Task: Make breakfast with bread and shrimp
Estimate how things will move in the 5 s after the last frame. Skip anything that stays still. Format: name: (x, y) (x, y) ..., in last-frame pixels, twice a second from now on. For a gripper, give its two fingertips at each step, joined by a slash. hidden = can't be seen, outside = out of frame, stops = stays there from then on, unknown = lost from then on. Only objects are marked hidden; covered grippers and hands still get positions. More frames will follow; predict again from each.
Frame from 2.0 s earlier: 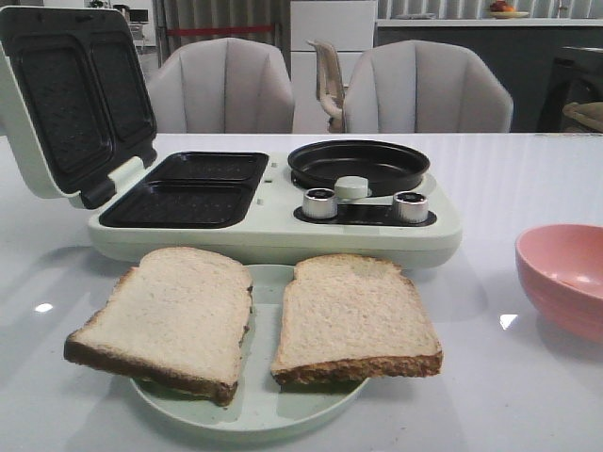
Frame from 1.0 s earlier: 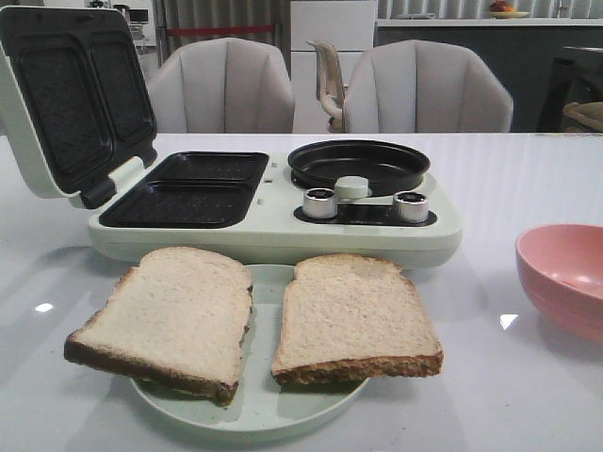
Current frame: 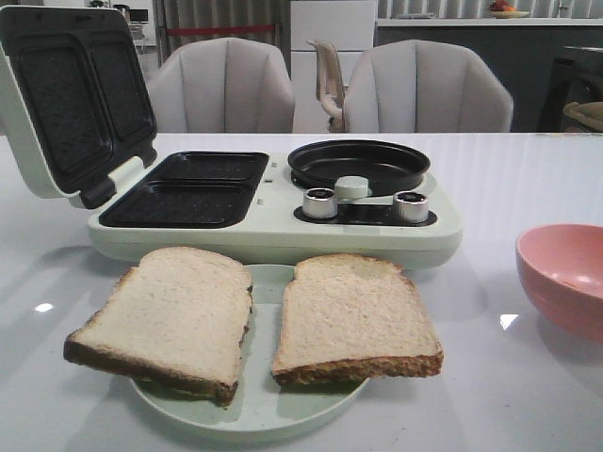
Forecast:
slice of bread: (168, 321) (168, 321) (168, 321) (168, 321) (168, 321) (168, 321) (168, 321) (168, 296) (170, 201) (172, 107) (176, 46)
robot's left gripper: outside outside outside outside outside (65, 268)/(45, 382) (141, 252)/(122, 346) (141, 283)/(122, 352) (113, 300)/(106, 331) (56, 120)/(60, 151) outside

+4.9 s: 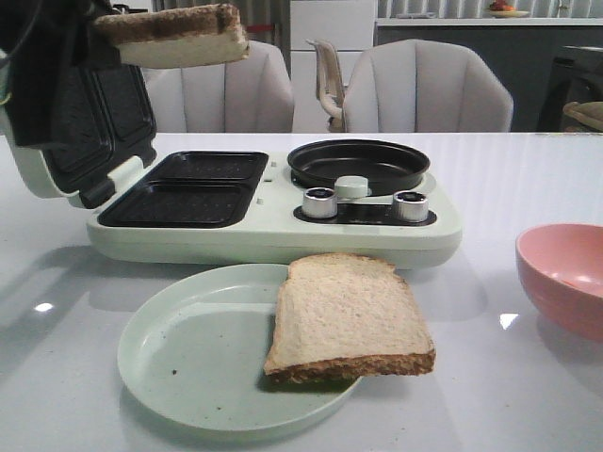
slice of bread: (173, 37) (185, 73) (197, 108) (209, 144) (209, 153) (208, 158) stops
robot's left gripper: outside (134, 23)/(141, 44) (171, 98)/(176, 114) (178, 110)/(185, 135) (154, 78)/(168, 121) (83, 21)/(122, 62) outside outside stops
robot's right gripper: outside outside outside outside outside outside outside outside outside (458, 224)/(514, 267) (380, 315)/(433, 349)

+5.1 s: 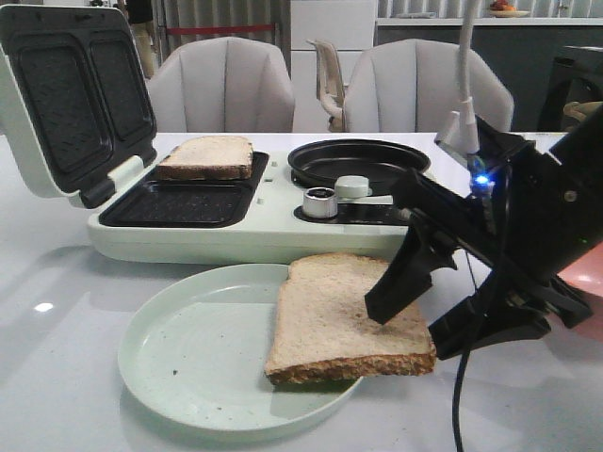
slice of bread: (348, 319) (334, 323) (273, 170) (221, 112) (178, 145) (169, 187) stops
robot's right gripper: (375, 315)/(427, 348) (378, 313)/(401, 328) (339, 175)/(359, 195) (243, 57)/(259, 80) (211, 131)/(225, 151) (181, 108)/(213, 159) (217, 13)/(270, 56) outside outside outside outside

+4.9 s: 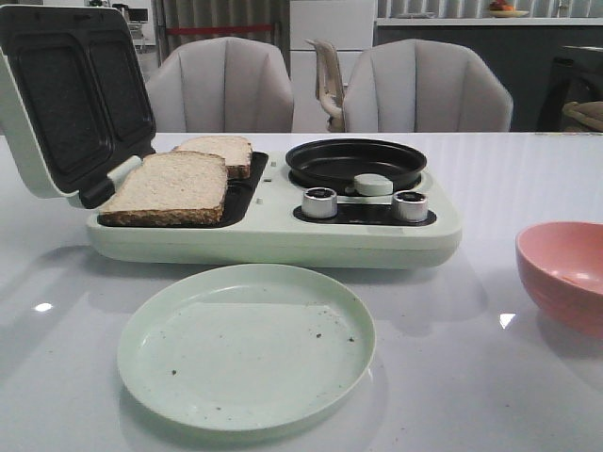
mint green sandwich maker lid: (74, 100) (74, 100) (75, 100) (148, 112) (167, 137) (186, 161) stops
pink bowl: (579, 279) (579, 279) (579, 279) (579, 279) (579, 279) (579, 279) (579, 279) (579, 279) (578, 271) (574, 239) (553, 200)
shrimp pieces: (580, 287) (580, 287) (580, 287) (580, 287) (580, 287) (580, 287) (580, 287) (580, 287) (580, 281) (579, 253) (560, 219)
robot's left gripper: outside outside outside (60, 35)/(70, 30) outside outside outside outside outside outside outside

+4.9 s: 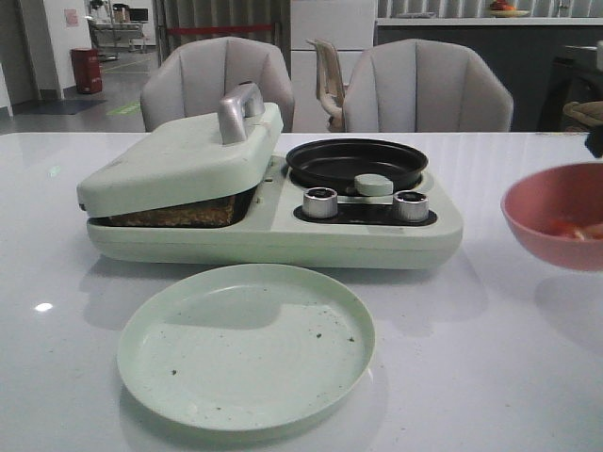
pink bowl: (571, 216) (499, 155) (428, 94) (379, 59) (383, 54) (414, 57) (534, 73) (584, 205) (588, 249) (586, 258) (586, 260)
shrimp pieces: (579, 232) (505, 182) (431, 133) (382, 106) (361, 154) (349, 174) stops

